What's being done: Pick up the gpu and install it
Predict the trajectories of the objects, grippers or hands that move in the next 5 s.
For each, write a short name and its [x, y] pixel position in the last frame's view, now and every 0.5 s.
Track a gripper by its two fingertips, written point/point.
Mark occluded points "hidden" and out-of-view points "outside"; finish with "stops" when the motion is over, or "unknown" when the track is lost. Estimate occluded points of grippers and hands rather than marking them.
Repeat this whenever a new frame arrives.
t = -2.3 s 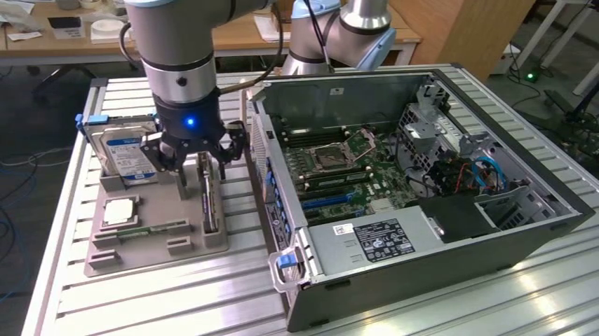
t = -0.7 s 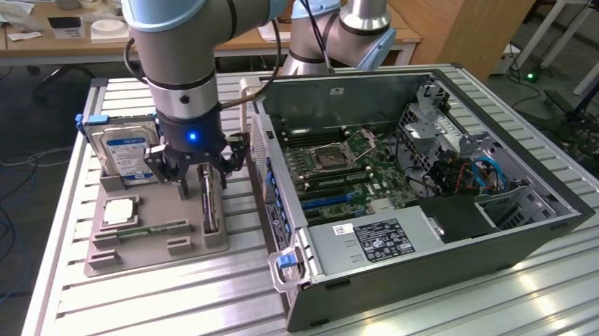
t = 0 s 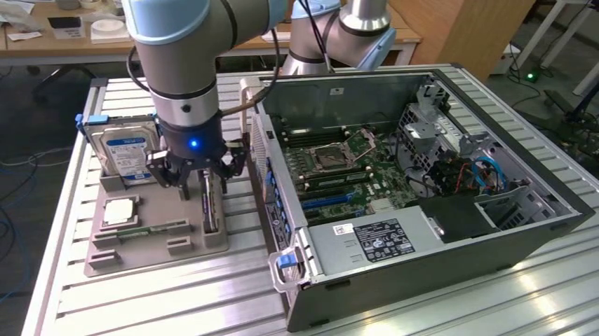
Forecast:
gripper: [223, 190]/[189, 196] [223, 193]/[190, 199] [223, 196]/[190, 201] [223, 199]/[191, 204] [224, 200]/[191, 205] [223, 200]/[191, 205] [219, 201]/[196, 205] stops

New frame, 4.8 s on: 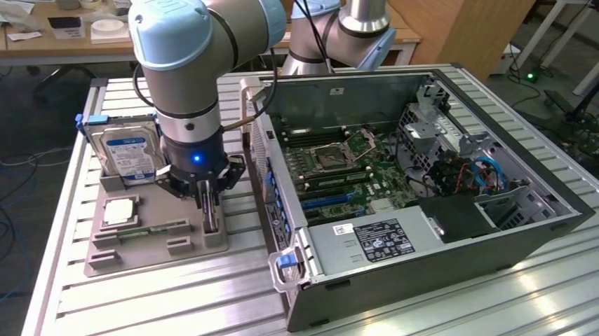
graphics card: [208, 195] [208, 195] [208, 195] [208, 195] [208, 195] [208, 195] [207, 193] [207, 189] [205, 183] [204, 176] [202, 169]
gripper: [216, 202]/[200, 205] [216, 203]/[201, 205] [214, 203]/[202, 205] [214, 203]/[203, 205] [214, 203]/[203, 205] [214, 203]/[203, 205] [214, 203]/[203, 205] [213, 198]/[202, 200] [212, 191]/[200, 193] [211, 183]/[199, 185] [210, 177]/[198, 178]

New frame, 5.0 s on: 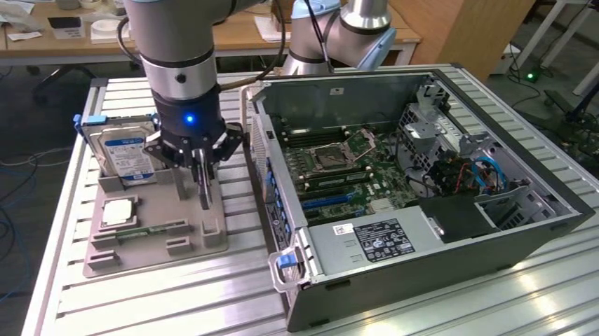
graphics card: [202, 169] [202, 169] [202, 168] [202, 167] [201, 165] [201, 164] [201, 161] [200, 159] [200, 157] stops
gripper: [210, 177]/[198, 178] [210, 176]/[198, 178] [210, 175]/[197, 177] [209, 173]/[197, 175] [209, 172]/[197, 174] [209, 171]/[196, 173] [209, 169]/[196, 171] [208, 167]/[196, 168] [208, 164]/[195, 166] stops

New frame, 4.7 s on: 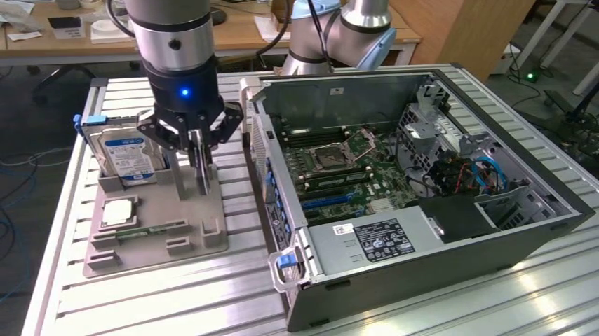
graphics card: [199, 153] [199, 152] [198, 149] [197, 147] [197, 144] [197, 142] [197, 140] [196, 138] [196, 136] stops
gripper: [207, 161]/[194, 162] [207, 159]/[194, 161] [207, 158]/[194, 160] [206, 154]/[193, 155] [206, 152]/[193, 154] [206, 150]/[192, 152] [205, 148]/[192, 150] [205, 146]/[192, 147] [205, 144]/[191, 145] stops

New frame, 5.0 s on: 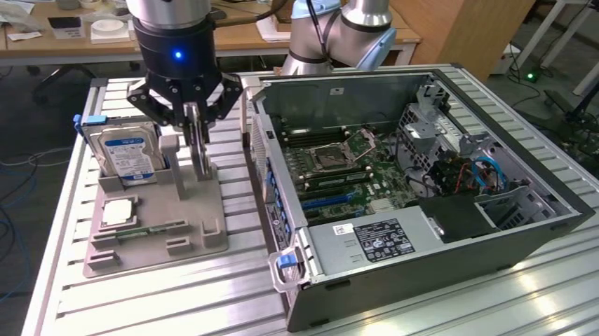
graphics card: [195, 132] [195, 130] [194, 127] [194, 125] [193, 123] [193, 121] [193, 119] [192, 117] [191, 115] stops
gripper: [204, 140]/[190, 141] [204, 138]/[190, 139] [204, 135]/[190, 137] [203, 133]/[189, 135] [203, 131]/[189, 133] [203, 129]/[188, 131] [202, 128]/[188, 129] [202, 126]/[188, 127] [202, 124]/[187, 125] stops

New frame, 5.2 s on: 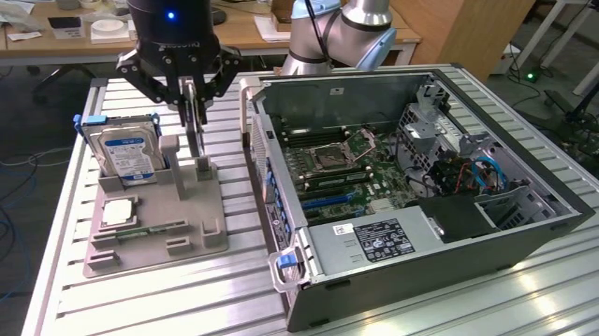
graphics card: [191, 110] [190, 107] [190, 104] [190, 101] [189, 98] [190, 97] [191, 96] [192, 95] [196, 94] [201, 93] [206, 93]
gripper: [202, 121]/[187, 123] [201, 120]/[186, 121] [201, 117]/[186, 119] [200, 114]/[185, 115] [200, 110]/[184, 111] [199, 106]/[184, 108] [199, 106]/[184, 108] [202, 106]/[186, 107] [207, 106]/[192, 107] [211, 105]/[196, 107] [215, 105]/[200, 106]

